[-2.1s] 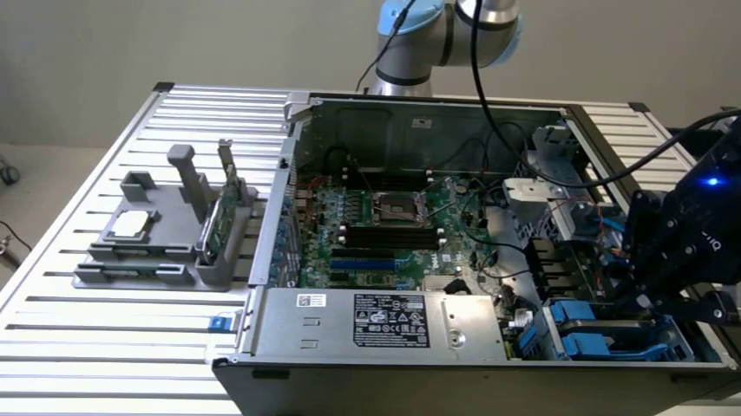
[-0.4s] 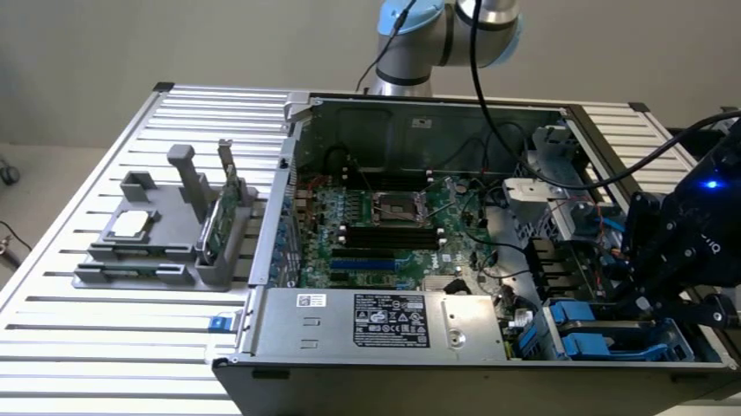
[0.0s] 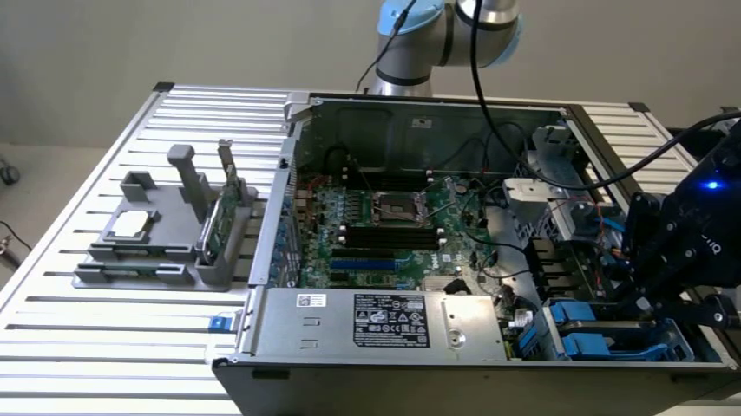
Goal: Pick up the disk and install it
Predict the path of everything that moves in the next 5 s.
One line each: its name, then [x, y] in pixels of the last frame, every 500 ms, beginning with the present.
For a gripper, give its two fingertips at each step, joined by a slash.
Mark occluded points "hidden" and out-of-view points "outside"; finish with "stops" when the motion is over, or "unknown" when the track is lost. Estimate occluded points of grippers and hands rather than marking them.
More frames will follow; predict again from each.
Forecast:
black cable connector: [614, 309] [614, 309] [614, 309] [614, 309] [614, 309] [614, 309] [615, 309] [622, 308] [633, 303] [635, 295] [633, 286]
gripper: [622, 310]/[619, 304] [622, 311]/[619, 304] [623, 311]/[620, 304] [623, 312]/[620, 305] [622, 312]/[619, 305] [622, 312]/[619, 305] [623, 313]/[619, 304] [630, 315]/[619, 294] [637, 307]/[626, 286] [646, 299]/[635, 277] [658, 288]/[646, 267]

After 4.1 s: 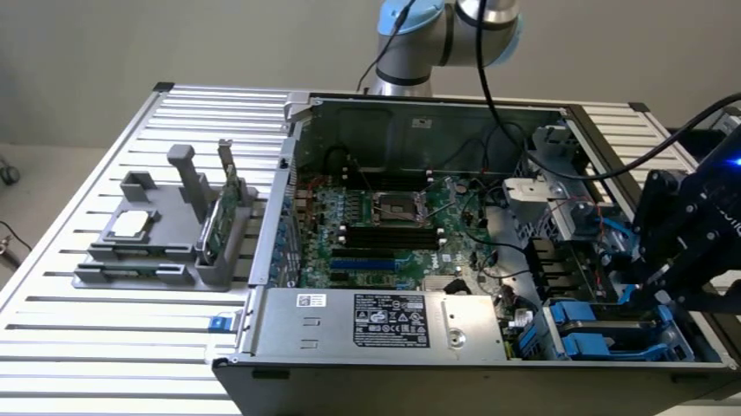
black cable connector: [636, 302] [634, 293] [633, 285] [632, 276] [630, 267] [628, 266] [625, 267] [622, 266] [618, 265] stops
gripper: [638, 306]/[628, 285] [648, 297]/[637, 275] [660, 287]/[647, 265] [661, 280]/[649, 259] [648, 273]/[637, 251] [642, 269]/[631, 248] [639, 272]/[628, 251] [629, 270]/[618, 249] [625, 269]/[614, 249] stops

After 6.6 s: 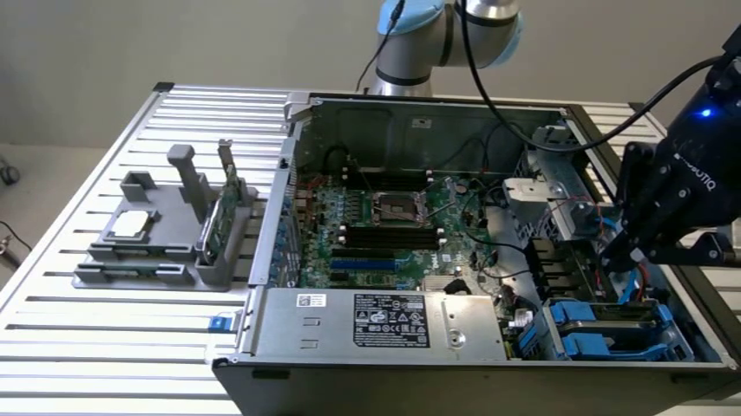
black cable connector: [610, 263] [609, 266] [609, 268] [609, 274] [609, 282] [608, 289] [608, 295] [608, 300] stops
gripper: [616, 268]/[613, 261] [615, 269]/[612, 262] [614, 272]/[611, 265] [615, 278]/[612, 271] [614, 284]/[611, 277] [612, 290]/[609, 284] [612, 296]/[609, 290] [612, 300]/[609, 294] stops

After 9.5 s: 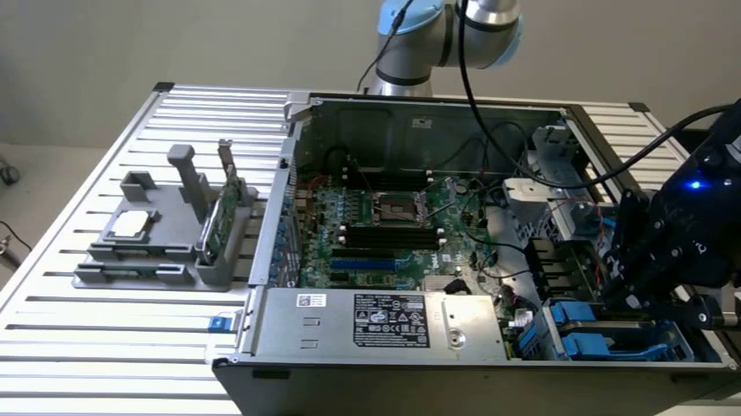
gripper: [614, 307]/[611, 300] [613, 307]/[611, 301] [612, 306]/[609, 300] [611, 306]/[608, 299] [610, 306]/[607, 300] [609, 308]/[606, 301] [611, 309]/[608, 302] [613, 312]/[610, 305] [619, 312]/[612, 297] [626, 301]/[619, 286] [608, 299]/[601, 283]

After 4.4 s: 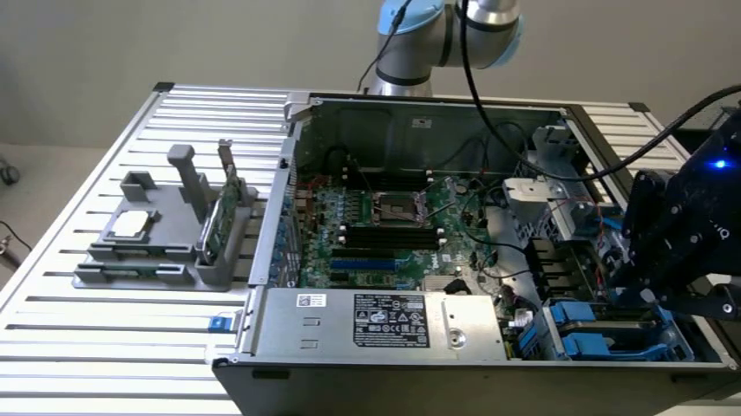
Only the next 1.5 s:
gripper: [626, 303]/[619, 287] [612, 299]/[605, 284] [591, 295]/[586, 284] [583, 288]/[583, 287]

